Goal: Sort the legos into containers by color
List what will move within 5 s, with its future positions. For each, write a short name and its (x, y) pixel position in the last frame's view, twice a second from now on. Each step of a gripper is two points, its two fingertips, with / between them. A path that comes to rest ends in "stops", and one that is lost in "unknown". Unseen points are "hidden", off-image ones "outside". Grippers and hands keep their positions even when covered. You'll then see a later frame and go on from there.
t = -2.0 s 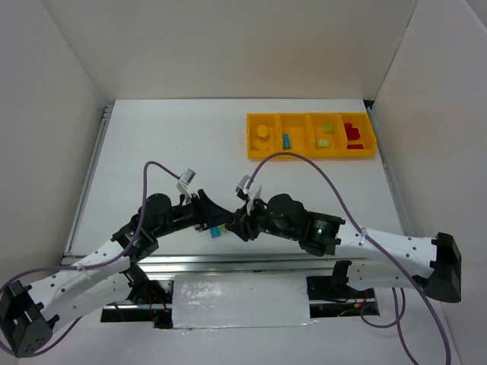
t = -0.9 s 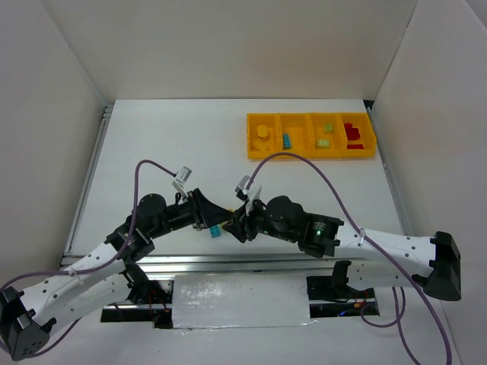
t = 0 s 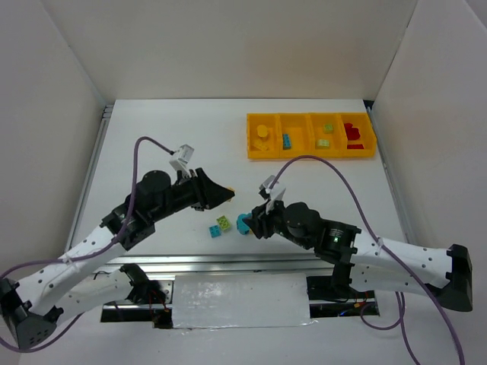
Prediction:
small yellow lego brick: (230, 193) hidden (266, 141) stops
robot's left gripper: (226, 191)/(233, 191) (263, 133)/(273, 134) (258, 130)/(268, 132) (240, 124)/(263, 125) (174, 140)/(202, 139) (151, 193)/(179, 194) (139, 197)/(167, 194) (135, 198)/(163, 194) (135, 199)/(163, 195) (136, 199)/(164, 195) (175, 202)/(197, 199)
robot's right gripper: (243, 218)/(252, 210) (288, 196)/(299, 198) (288, 202)/(299, 203) (290, 189)/(300, 192) (285, 137)/(294, 142) (283, 115)/(300, 121) (269, 147)/(292, 152) (240, 208)/(265, 205) (235, 220)/(259, 216) (240, 228)/(257, 225) (234, 229)/(249, 219)

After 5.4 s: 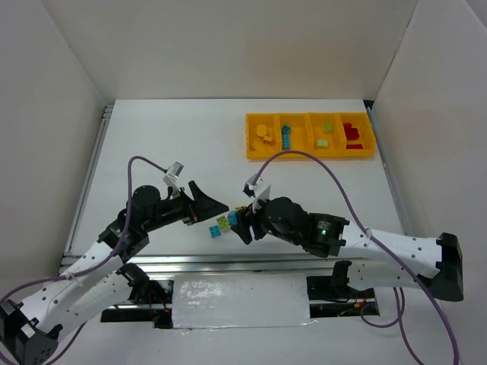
rounded teal lego piece: (236, 218) (237, 218) (237, 216) (232, 226) (229, 243) (229, 243) (224, 239) (214, 231) (196, 215) (197, 217) (200, 216)
yellow lego brick with black stripes: (242, 211) (242, 211) (243, 209) (240, 219) (238, 238) (239, 239) (244, 225) (254, 203) hidden hidden (263, 144)
robot's left gripper: (216, 211)/(228, 207) (235, 219)/(241, 218) (237, 217)/(242, 218) (231, 221)/(234, 229) (228, 235)/(227, 246) (229, 235)/(228, 246) (229, 233)/(228, 243) (212, 219)/(214, 230) (190, 211)/(199, 216) (193, 214)/(202, 219) (195, 210)/(203, 215)
robot's right gripper: (232, 226)/(246, 213) (232, 227)/(246, 213) (228, 232)/(246, 212) (253, 244)/(258, 218) (242, 239)/(243, 218) (241, 245)/(238, 227) (235, 243)/(234, 234) (247, 194)/(251, 190) (255, 136)/(263, 137) (247, 122)/(266, 125) (241, 156)/(261, 156)

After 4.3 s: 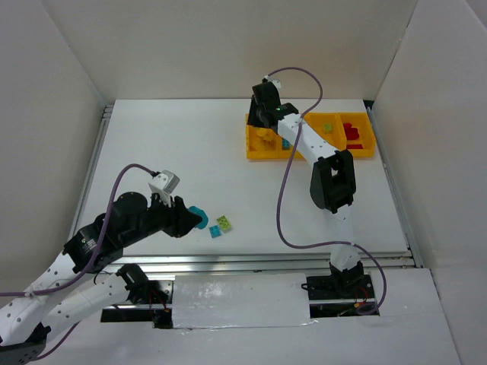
rounded teal lego piece: (197, 217) (198, 217) (207, 214) (222, 224) (223, 208) (254, 157) hidden (296, 142) stops
robot's left gripper: (193, 213)/(201, 217) (193, 213)/(202, 218) (205, 208)/(211, 213) (222, 218)/(223, 226) (201, 194)/(219, 202) (146, 198)/(174, 196) (150, 201)/(178, 201) (149, 201)/(177, 201) (135, 204)/(163, 199) stops
robot's right gripper: (251, 121)/(262, 123) (247, 135)/(268, 137) (231, 218)/(234, 201) (228, 238)/(222, 218) (222, 206)/(224, 200) (285, 129)/(294, 133) (292, 124)/(303, 127) (280, 130)/(303, 135) (221, 211)/(240, 204) (218, 227)/(233, 219) (219, 227)/(232, 220)

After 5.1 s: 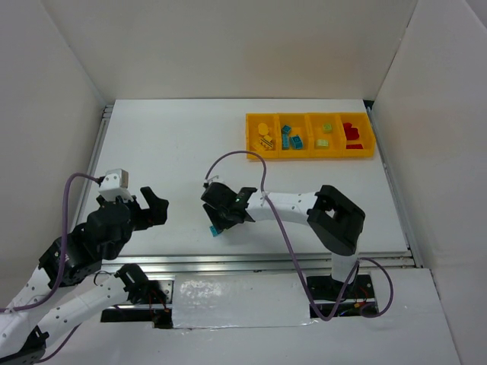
lime green lego brick: (224, 224) hidden (224, 223) (224, 223) (225, 222) (226, 220) (227, 219) (229, 218) (231, 216) hidden hidden
robot's right gripper: (219, 227)/(232, 220) (219, 226)/(232, 220) (220, 224)/(232, 218) (220, 226)/(232, 220) (220, 225)/(232, 219) (222, 221)/(233, 217) (222, 222)/(238, 217) (223, 221)/(234, 217) (230, 209)/(238, 206) (297, 127)/(306, 131) (319, 121)/(330, 127)

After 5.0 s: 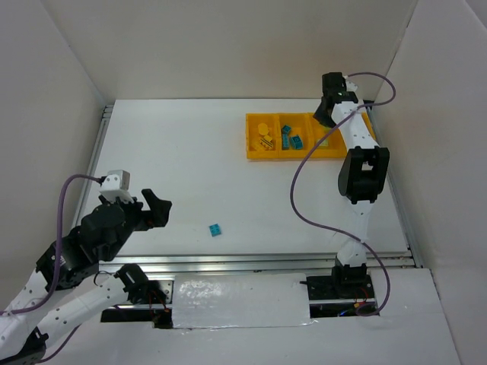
small teal square lego brick: (215, 230) (215, 230) (215, 230) (215, 230) hidden hidden hidden hidden hidden (295, 129) (295, 129)
robot's left gripper: (142, 203)/(170, 201) (146, 202)/(173, 202) (128, 207)/(157, 199) (125, 207)/(153, 200) (127, 206)/(155, 199) (128, 206)/(156, 200) (129, 206)/(156, 200) (130, 205)/(158, 199) (134, 203)/(162, 198) (131, 191)/(160, 182) (108, 189)/(139, 178)
robot's right gripper: (320, 121)/(329, 126) (304, 126)/(324, 134) (206, 213)/(231, 206) (207, 229)/(226, 222) (210, 233)/(221, 229) (211, 232)/(220, 228) (264, 144)/(272, 146) (287, 115)/(295, 119) (282, 119)/(303, 127) (304, 143)/(332, 150) (347, 191)/(373, 194)

